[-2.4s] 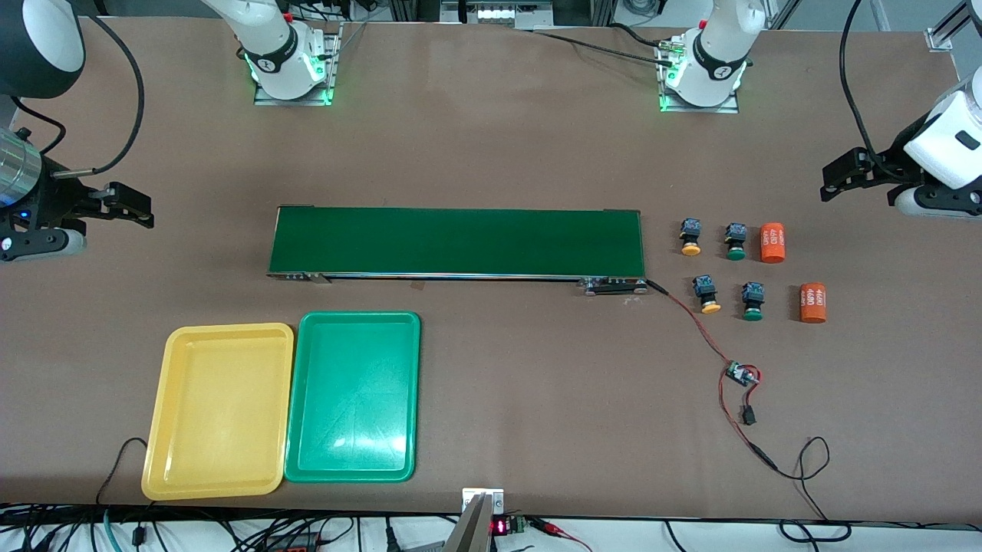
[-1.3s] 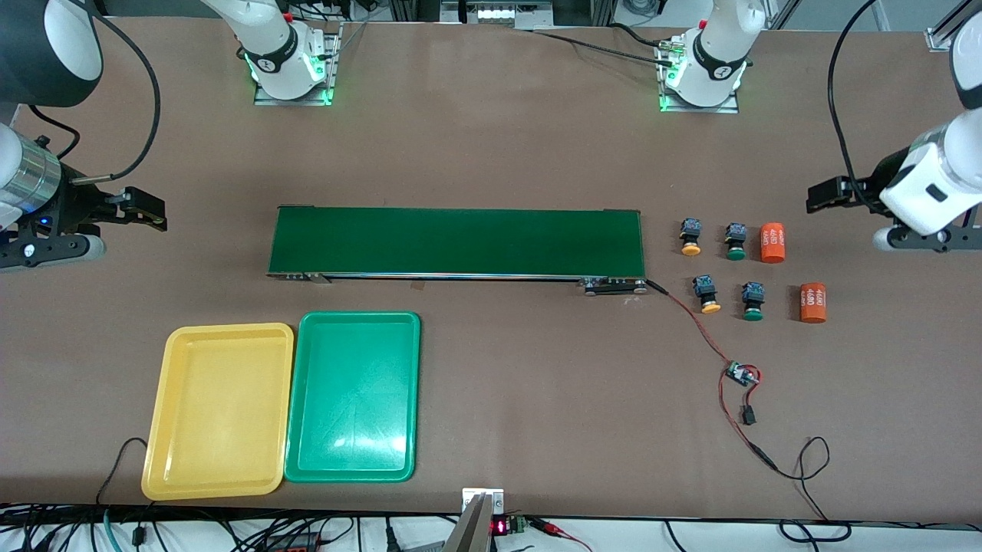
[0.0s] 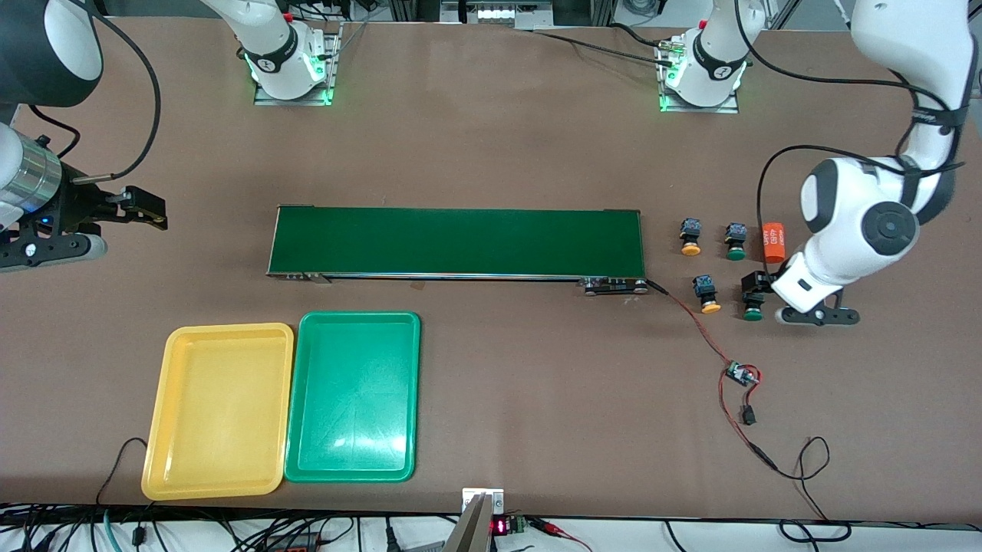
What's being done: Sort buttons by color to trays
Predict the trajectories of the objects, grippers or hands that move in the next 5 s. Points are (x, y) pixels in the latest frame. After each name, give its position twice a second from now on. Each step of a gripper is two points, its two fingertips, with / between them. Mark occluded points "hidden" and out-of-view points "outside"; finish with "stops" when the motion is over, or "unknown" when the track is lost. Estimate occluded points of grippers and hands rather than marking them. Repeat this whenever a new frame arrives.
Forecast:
green push button: (752, 301) (752, 301) (752, 301) hidden hidden hidden hidden (585, 241) (575, 242) (566, 242) (557, 242)
robot's left gripper: (747, 292)/(791, 294) (733, 292)/(771, 293) (738, 293)/(755, 293) (745, 274)/(764, 277) (679, 236)/(698, 239) (606, 231)/(624, 233) (586, 229)/(611, 231) (621, 224)/(668, 224) (730, 243)/(779, 245) (721, 240)/(766, 245) (715, 237)/(755, 241)

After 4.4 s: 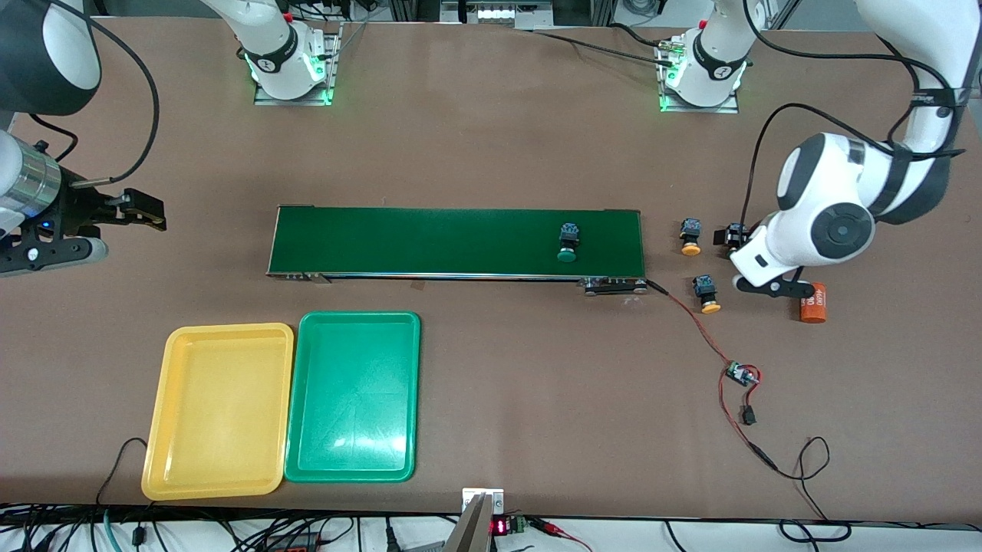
green push button: (568, 242) (559, 242) (550, 242) (541, 242) (532, 242) (524, 242) (515, 241) (506, 241) (496, 241) (487, 241) (478, 241)
green push button: (735, 241) hidden hidden hidden hidden hidden hidden hidden (583, 244) (576, 244) (567, 244)
robot's left gripper: (724, 241)/(769, 245) (717, 238)/(758, 242) (712, 232)/(751, 236) (713, 231)/(738, 233) (734, 236)/(752, 237) (692, 230)/(711, 234) (601, 228)/(619, 230) (585, 234)/(609, 236) (643, 239)/(690, 240) (755, 260)/(804, 269) (789, 263)/(838, 273)
robot's right gripper: (101, 235)/(161, 226) (111, 236)/(169, 226) (130, 225)/(185, 217) (167, 195)/(217, 189) (224, 192)/(274, 188) (307, 204)/(353, 202) (338, 207)/(382, 206) (337, 207)/(381, 207) (342, 209)/(386, 209) (391, 215)/(435, 218) (416, 214)/(459, 219)

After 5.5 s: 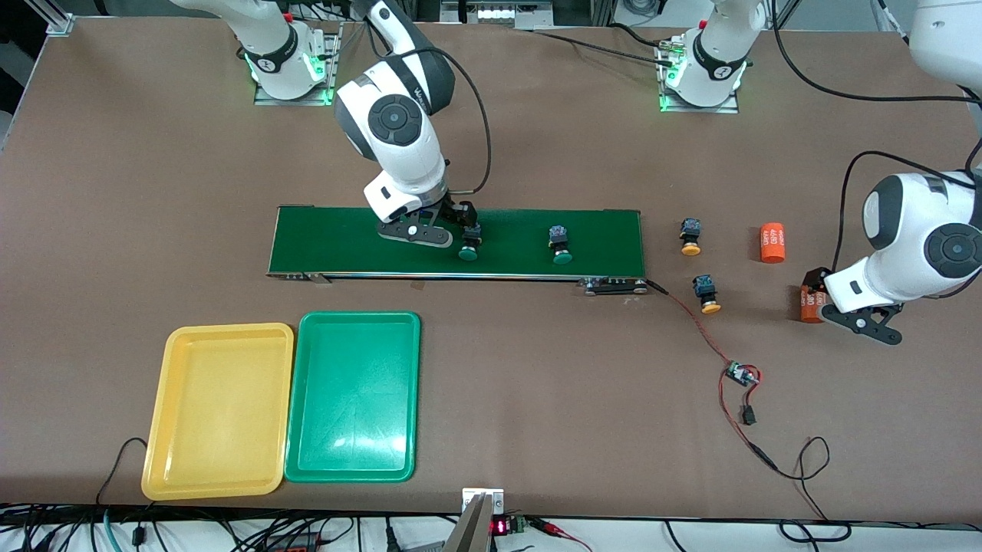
green push button: (558, 244) (550, 244) (541, 244) (532, 244) (523, 244) (514, 244) (505, 244) (496, 244) (487, 244) (477, 243) (468, 243)
orange cylinder: (813, 302) (813, 302) (813, 302) (814, 298) hidden hidden (587, 234) (580, 236) (571, 235) (562, 235) (553, 235)
robot's left gripper: (811, 290)/(856, 307) (797, 295)/(838, 310) (794, 295)/(831, 309) (802, 293)/(823, 301) (762, 271)/(779, 288) (651, 242)/(659, 263) (588, 226)/(591, 246) (592, 221)/(597, 256) (686, 230)/(708, 270) (780, 249)/(816, 279) (769, 239)/(811, 249)
robot's right gripper: (419, 222)/(461, 230) (422, 230)/(463, 237) (427, 236)/(467, 243) (435, 243)/(461, 247) (434, 251)/(448, 254) (374, 299)/(390, 301) (292, 344)/(309, 345) (308, 376)/(325, 376) (319, 374)/(334, 374) (310, 374)/(350, 374) (329, 341)/(374, 344)

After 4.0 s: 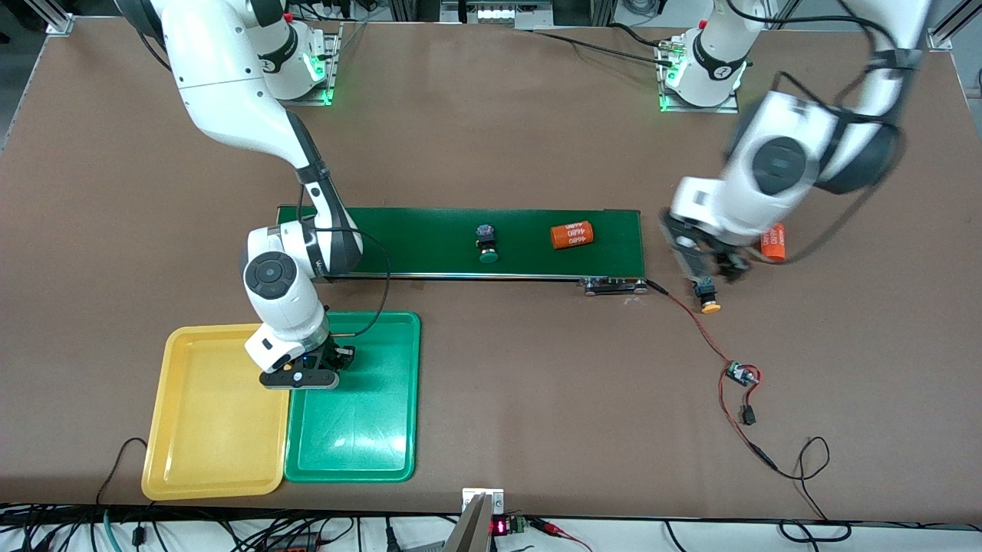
green push button: (486, 244) (477, 243) (467, 243) (457, 242) (449, 242) (441, 242) hidden hidden hidden hidden hidden
orange cylinder: (571, 235) (562, 235) (552, 235) (543, 235) (534, 235) (524, 235) (516, 235) (507, 235) (497, 235) (488, 235) (478, 235)
orange cylinder: (772, 242) (772, 242) (772, 242) (772, 242) hidden hidden hidden (627, 240) (590, 240) (578, 236) (569, 236)
robot's left gripper: (696, 233)/(720, 273) (781, 250)/(818, 278) (768, 238)/(810, 247) (753, 240)/(791, 246) (762, 242)/(782, 246) (770, 232)/(792, 241) (675, 223)/(691, 240) (617, 233)/(624, 254) (592, 224)/(599, 255) (649, 225)/(672, 263) (716, 253)/(761, 269)
robot's right gripper: (320, 374)/(335, 374) (310, 373)/(351, 374) (333, 337)/(378, 341) (381, 284)/(425, 286) (400, 263)/(443, 263) (396, 246)/(439, 246) (394, 240)/(437, 240) (392, 235)/(433, 236) (391, 243)/(416, 243) (377, 255)/(395, 255) (338, 290)/(358, 291)

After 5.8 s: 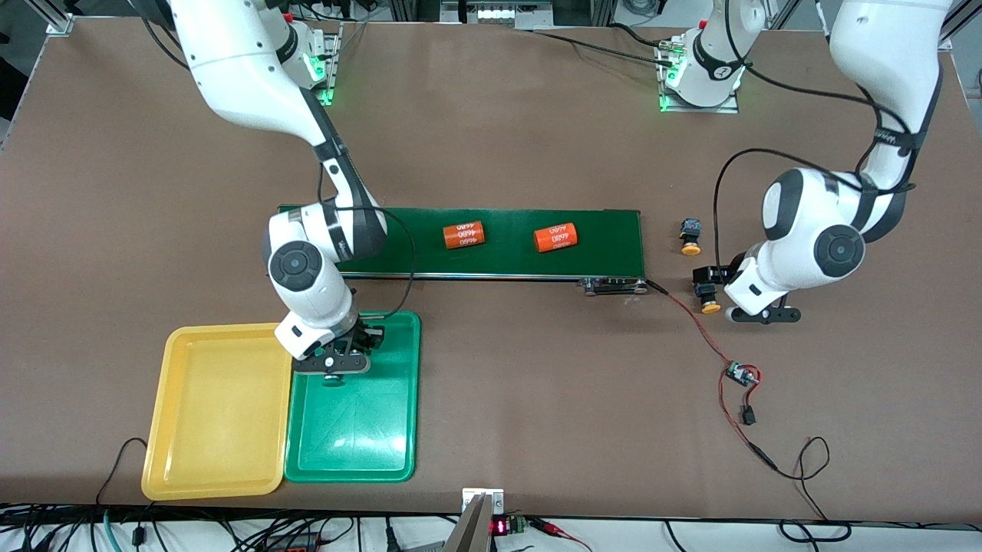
orange cylinder: (463, 235) (455, 235) (445, 235) (436, 235) (427, 235) (418, 235) (408, 235) (399, 235) (390, 234) (381, 233) (372, 233)
orange cylinder: (555, 236) (547, 236) (537, 236) (528, 236) (519, 236) (510, 236) (500, 236) (491, 236) (482, 236) (473, 236) (464, 236)
yellow push button: (706, 293) (706, 293) (712, 293) (723, 293) hidden hidden (578, 237) (567, 236) (557, 236) (548, 236) (539, 236)
robot's left gripper: (698, 278)/(739, 278) (689, 287)/(725, 286) (694, 290)/(710, 289) (705, 274)/(722, 274) (618, 236)/(636, 237) (577, 229)/(594, 229) (580, 228)/(619, 227) (678, 234)/(722, 229) (676, 227)/(716, 229) (668, 229)/(704, 235) (679, 230)/(695, 233)
robot's right gripper: (347, 351)/(366, 351) (344, 364)/(371, 364) (321, 367)/(365, 367) (248, 328)/(298, 330) (189, 268)/(239, 270) (168, 231)/(220, 232) (175, 229)/(225, 230) (175, 226)/(225, 228) stops

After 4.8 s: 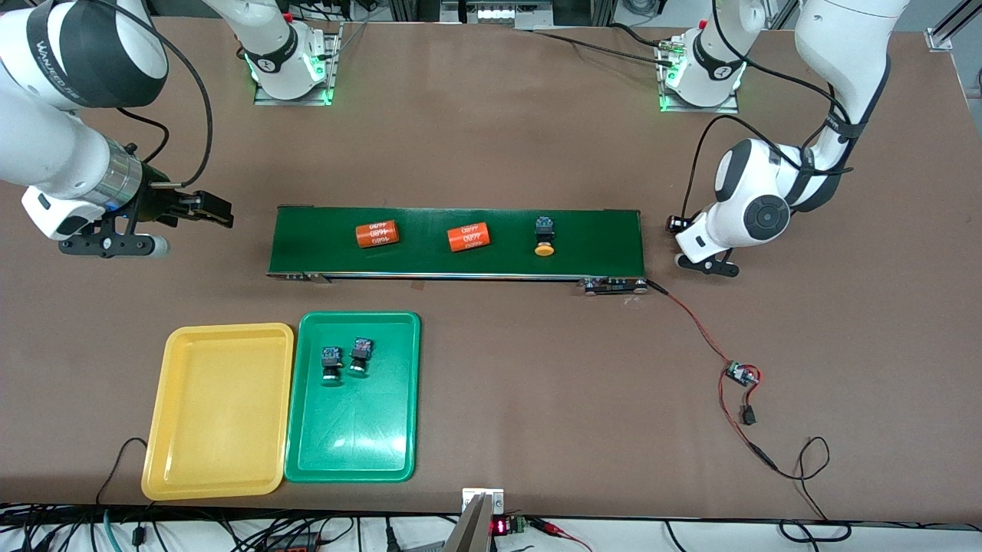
orange cylinder: (376, 233) (366, 233) (357, 233) (350, 233) (339, 233) (330, 233) (321, 233) (311, 232) (302, 232) (292, 232) (282, 232)
orange cylinder: (468, 236) (458, 236) (449, 236) (440, 236) (430, 236) (421, 236) (412, 236) (402, 236) (392, 236) (383, 235) (373, 235)
yellow push button: (543, 236) (534, 236) (526, 236) (517, 236) (507, 236) (498, 236) (488, 236) (479, 236) hidden hidden hidden
yellow push button: hidden hidden hidden hidden (580, 242) (571, 242) (562, 242) (552, 242) (543, 242) (533, 242) (523, 242)
robot's left gripper: (672, 229)/(696, 233) (695, 231)/(713, 234) (640, 227)/(658, 233) (581, 230)/(598, 235) (574, 233)/(610, 242) (667, 235)/(716, 240) (777, 190)/(836, 191) (833, 196)/(896, 192) (833, 189)/(896, 185) (817, 186)/(882, 185) (815, 184)/(880, 183)
robot's right gripper: (177, 222)/(228, 223) (178, 221)/(229, 222) (180, 221)/(231, 222) (233, 217)/(282, 220) (325, 197)/(369, 205) (360, 197)/(403, 202) (398, 200)/(440, 206) (416, 217)/(458, 220) (421, 231)/(463, 233) (429, 233)/(470, 234) (435, 238)/(473, 238)

